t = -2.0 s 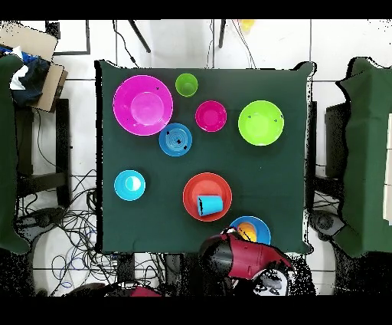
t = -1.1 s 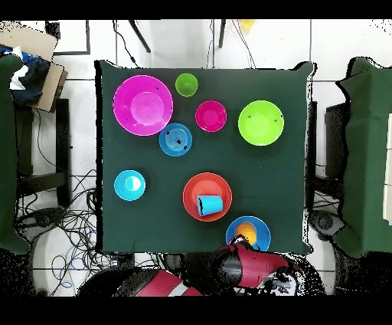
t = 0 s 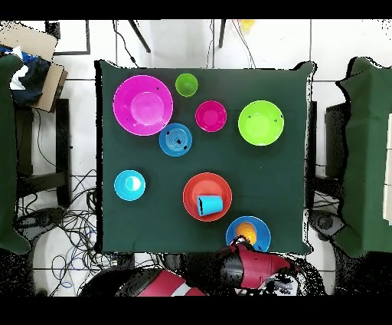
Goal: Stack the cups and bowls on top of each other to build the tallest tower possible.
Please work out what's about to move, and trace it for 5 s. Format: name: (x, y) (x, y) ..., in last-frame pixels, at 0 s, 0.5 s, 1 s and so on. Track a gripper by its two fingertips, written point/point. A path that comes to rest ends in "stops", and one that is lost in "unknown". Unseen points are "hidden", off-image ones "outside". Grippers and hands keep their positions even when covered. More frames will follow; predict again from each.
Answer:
large blue bowl: (248, 238) (248, 238) (248, 238) (248, 238) (248, 238) (253, 237) (257, 232) (257, 231) (259, 227) (263, 220) (265, 218)
orange cup: (246, 234) (246, 234) (246, 234) (246, 234) (246, 234) (251, 232) (255, 227) (255, 226) (257, 222) (260, 216) (262, 214)
gripper: (251, 240)/(259, 250) (250, 245)/(258, 254) (247, 249)/(255, 258) (246, 249)/(255, 258) (247, 246)/(255, 255) (251, 241)/(260, 249) (252, 235)/(261, 243) (250, 234)/(259, 241) (252, 229)/(260, 237) (253, 221)/(262, 229) (253, 217)/(261, 225)

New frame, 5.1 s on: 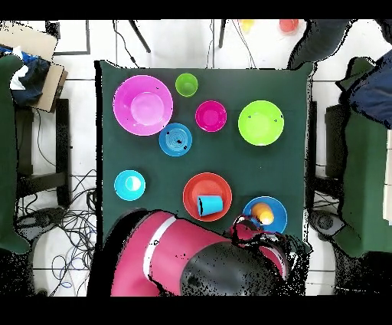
large blue bowl: (265, 218) (262, 207) (252, 193) (246, 186) (245, 184) (242, 179) (238, 175) (237, 175) (239, 180) (251, 209) (251, 215)
orange cup: (262, 213) (259, 204) (250, 191) (245, 183) (243, 181) (241, 177) (237, 172) (236, 172) (238, 178) (249, 207) (250, 212)
red bowl: (208, 197) (208, 197) (206, 197) (202, 196) (201, 196) (199, 196) (198, 197) stops
light blue cup: (210, 205) (210, 205) (209, 205) (206, 204) (205, 204) (205, 204) hidden (202, 205) stops
gripper: (252, 215)/(261, 223) (249, 202)/(256, 210) (239, 188)/(246, 196) (234, 180)/(240, 189) (234, 179)/(240, 188) (230, 173)/(235, 182) (226, 170)/(230, 180) (224, 165)/(227, 175) (228, 176)/(233, 186) (239, 208)/(245, 217) (239, 212)/(246, 221)

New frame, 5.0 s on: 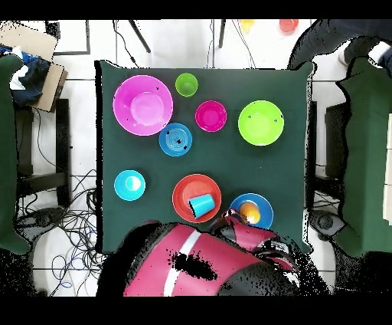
large blue bowl: (251, 215) (248, 213) (248, 211) (246, 208) (241, 204) (237, 201) (235, 197) (234, 194) stops
orange cup: (250, 212) (248, 211) (248, 209) (245, 205) (241, 201) (236, 197) (234, 194) (233, 191) hidden hidden hidden
red bowl: (197, 199) (197, 199) (197, 199) (197, 199) (194, 198) (191, 197) (190, 196) stops
light blue cup: (202, 205) (202, 205) (202, 205) (202, 205) (199, 204) (196, 203) stops
gripper: (240, 212)/(246, 222) (238, 208)/(244, 218) (238, 207)/(244, 217) (236, 201)/(241, 210) (227, 196)/(231, 206) (223, 191)/(227, 201) (223, 186)/(227, 197) (222, 183)/(226, 193) (215, 182)/(218, 193) (206, 178)/(210, 191) (204, 181)/(208, 194)

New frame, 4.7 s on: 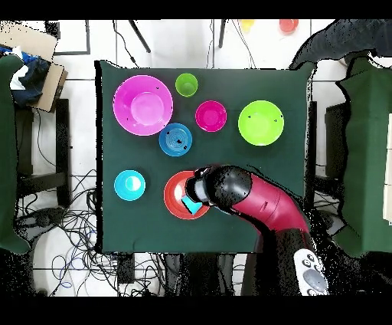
gripper: (205, 179)/(209, 191) (203, 186)/(207, 199) (211, 201)/(215, 213) (221, 206)/(226, 219) (225, 208)/(229, 221) (211, 207)/(215, 220) (189, 200)/(194, 213) (180, 197)/(185, 210) (170, 184)/(175, 196) (166, 172)/(169, 184) (172, 174)/(175, 186)

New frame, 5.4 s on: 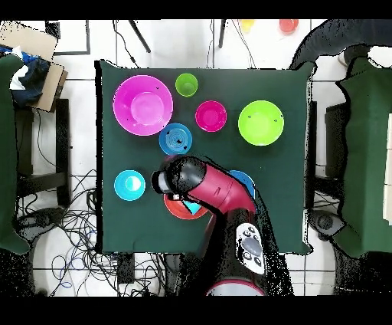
gripper: (174, 178)/(176, 190) (178, 179)/(181, 192) (179, 175)/(181, 188) (172, 167)/(173, 180) (160, 172)/(161, 184) (156, 187)/(157, 200) (169, 194)/(171, 208) (192, 202)/(193, 215) (195, 200)/(196, 213) (194, 199)/(195, 211) (191, 193)/(192, 205)

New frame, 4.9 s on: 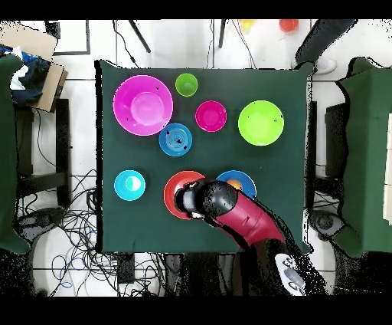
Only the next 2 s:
gripper: (192, 194)/(193, 206) (185, 186)/(186, 199) (168, 173)/(170, 186) (160, 161)/(161, 173) (163, 162)/(164, 175)

